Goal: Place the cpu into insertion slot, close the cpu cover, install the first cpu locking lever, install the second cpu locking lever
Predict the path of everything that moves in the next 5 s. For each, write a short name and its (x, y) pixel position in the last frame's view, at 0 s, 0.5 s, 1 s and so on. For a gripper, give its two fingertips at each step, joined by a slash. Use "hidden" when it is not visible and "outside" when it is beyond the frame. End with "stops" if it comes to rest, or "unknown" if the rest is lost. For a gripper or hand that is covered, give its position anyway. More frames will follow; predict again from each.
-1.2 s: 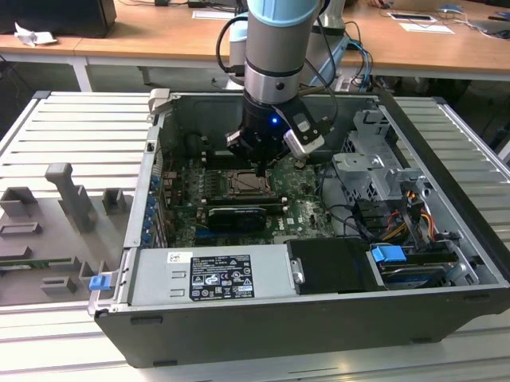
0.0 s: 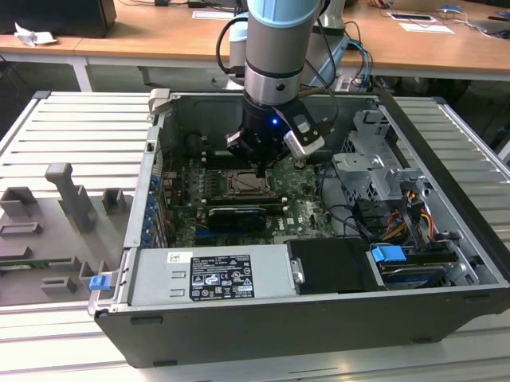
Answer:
metal cpu locking lever: (268, 186) (268, 186) (268, 186) (268, 186) (268, 186) (268, 186) (265, 185) (261, 186) (254, 189) (251, 190) (249, 192)
gripper: (262, 178)/(261, 178) (262, 178)/(261, 179) (262, 179)/(261, 179) (262, 180)/(261, 180) (262, 181)/(262, 181) (261, 183)/(261, 183) (259, 187)/(259, 187) (255, 189)/(254, 189) (240, 194)/(240, 194) (239, 195)/(238, 195) (237, 197)/(237, 197)

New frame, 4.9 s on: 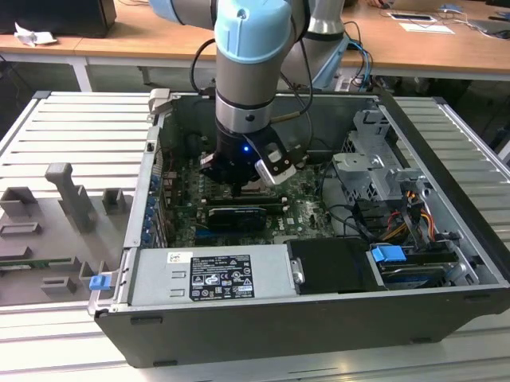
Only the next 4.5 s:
gripper: (237, 197)/(237, 197) (235, 197)/(234, 197) (232, 198)/(231, 198) (230, 199)/(230, 199) (230, 198)/(229, 198) (229, 199)/(229, 199) (228, 200)/(228, 200) (228, 199)/(227, 199) (228, 196)/(227, 196) (228, 194)/(227, 194)

